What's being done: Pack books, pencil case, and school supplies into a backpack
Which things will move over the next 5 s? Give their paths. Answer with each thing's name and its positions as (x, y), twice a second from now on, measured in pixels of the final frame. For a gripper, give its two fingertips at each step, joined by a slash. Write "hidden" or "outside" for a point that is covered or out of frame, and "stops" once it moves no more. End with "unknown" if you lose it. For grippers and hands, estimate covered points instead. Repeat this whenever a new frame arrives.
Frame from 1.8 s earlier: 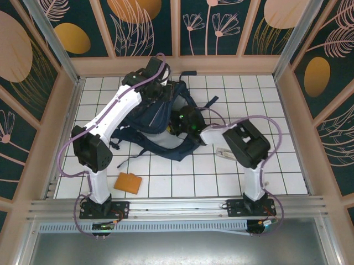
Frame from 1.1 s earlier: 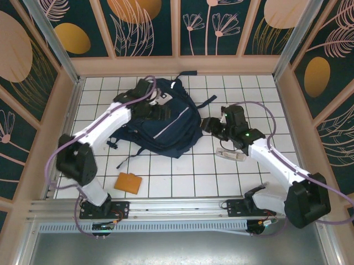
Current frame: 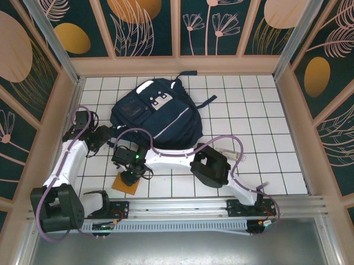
navy blue backpack: (158, 117) (158, 117) (158, 117) (158, 117) (159, 116) (162, 117) (165, 117) (168, 118) (167, 118) (166, 118) (164, 119)
orange wallet: (126, 183) (143, 172) (211, 115) (226, 120) (213, 125) hidden hidden hidden hidden hidden hidden
left gripper: (114, 130)/(112, 136) (122, 121)/(124, 129) (171, 119)/(169, 129) (184, 130)/(180, 136) (180, 120)/(179, 123) (179, 113)/(178, 116) (178, 106)/(178, 109) (178, 99)/(177, 103) (169, 104)/(168, 108) (161, 108)/(160, 114) (156, 115)/(155, 120)
right gripper: (123, 179)/(128, 184) (145, 164)/(148, 167) (217, 116)/(217, 119) (233, 123)/(233, 126) (222, 126)/(222, 130) (210, 121)/(212, 128) (199, 116)/(202, 125) (187, 112)/(192, 123) (187, 120)/(190, 130) (187, 129)/(188, 138) (184, 133)/(184, 140)

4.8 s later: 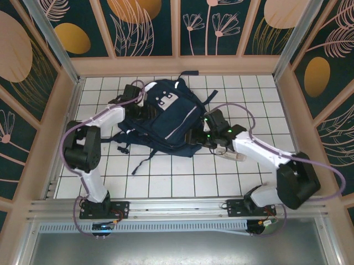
navy blue backpack: (165, 119) (154, 116) (139, 128) (139, 128) (139, 128) (139, 128) (140, 128) (141, 129) (141, 131) stops
left gripper: (155, 111)/(155, 117) (150, 122)/(149, 128) (149, 122)/(149, 129) (150, 131)/(148, 138) (150, 141)/(147, 147) (148, 149)/(144, 155) (145, 150)/(142, 156) (143, 152)/(140, 157) (142, 151)/(141, 158) (143, 149)/(142, 157) (143, 149)/(142, 154)
right gripper: (187, 134)/(187, 142) (180, 119)/(180, 126) (172, 101)/(173, 108) (171, 110)/(172, 117) (170, 118)/(172, 125) (170, 127)/(172, 134) (163, 134)/(165, 141) (154, 137)/(159, 144) (149, 139)/(157, 145) (150, 141)/(156, 147) (151, 143)/(157, 150)

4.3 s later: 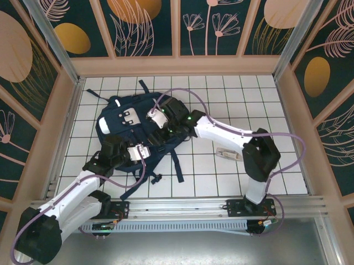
right gripper: (149, 140)/(155, 146) (151, 142)/(157, 149) (152, 145)/(158, 151) (149, 145)/(154, 152) (145, 145)/(150, 151) (153, 148)/(158, 152) (161, 148)/(164, 151) (158, 146)/(161, 150) (154, 148)/(157, 150) (153, 146)/(157, 149) (162, 141)/(166, 144)

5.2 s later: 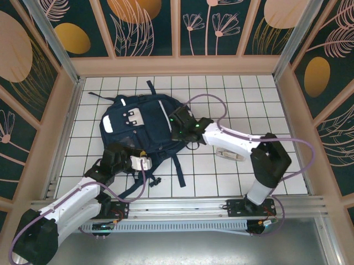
navy blue backpack: (144, 131) (144, 131) (145, 131) (146, 132) (147, 132) (147, 132) (147, 132) (147, 131) (148, 130) (149, 129) (153, 123)
left gripper: (144, 152)/(143, 155) (144, 152)/(143, 155) (144, 152)/(143, 155) (145, 152)/(144, 154) (145, 151)/(144, 154) (145, 151)/(144, 154) (145, 150)/(144, 153) (144, 149)/(143, 152) (140, 144)/(141, 147) (137, 140)/(138, 143) (133, 116)/(135, 122)
right gripper: (172, 136)/(175, 140) (162, 141)/(165, 145) (153, 146)/(157, 149) (155, 150)/(159, 152) (163, 147)/(167, 150) (165, 149)/(168, 152) (166, 150)/(169, 154) (169, 151)/(172, 156) (178, 149)/(181, 153) (187, 146)/(189, 150) (169, 154)/(172, 158)

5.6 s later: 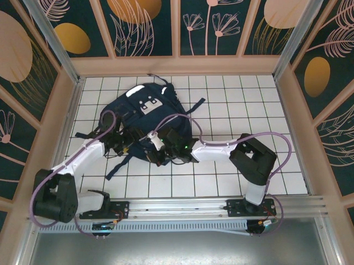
left gripper: (141, 133)/(140, 139) (133, 135)/(131, 140) (135, 125)/(133, 130) (129, 119)/(128, 125) (126, 138)/(123, 144) (122, 137)/(118, 142) (123, 132)/(119, 138) (124, 135)/(120, 141) (124, 142)/(120, 147) (124, 149)/(120, 153) (131, 135)/(127, 140)
right gripper: (151, 158)/(155, 162) (157, 160)/(160, 164) (176, 146)/(180, 151) (149, 150)/(153, 155) (148, 152)/(152, 156) (171, 148)/(174, 153) (161, 145)/(164, 151) (149, 144)/(151, 150) (151, 144)/(154, 149) (153, 144)/(156, 149) (155, 145)/(158, 150)

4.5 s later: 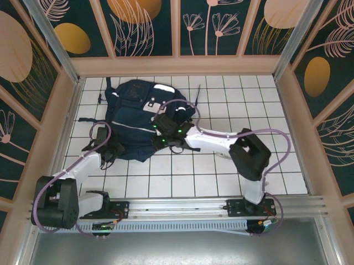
navy blue backpack: (146, 118) (149, 118) (152, 119) (153, 121) (153, 120) (156, 121) (157, 121) (159, 123) (161, 125) stops
left gripper: (124, 149)/(120, 153) (131, 135)/(127, 140) (137, 121)/(134, 127) (139, 134)/(135, 140) (138, 136)/(135, 142) (157, 125)/(156, 134) (174, 133)/(171, 140) (174, 129)/(172, 135) (178, 126)/(176, 131) stops
right gripper: (153, 144)/(156, 149) (155, 145)/(158, 150) (157, 147)/(160, 152) (166, 143)/(168, 148) (176, 136)/(178, 140) (195, 123)/(196, 127) (201, 124)/(201, 128) (188, 131)/(186, 139) (178, 131)/(176, 141) (174, 140)/(175, 144) (161, 157)/(163, 160)

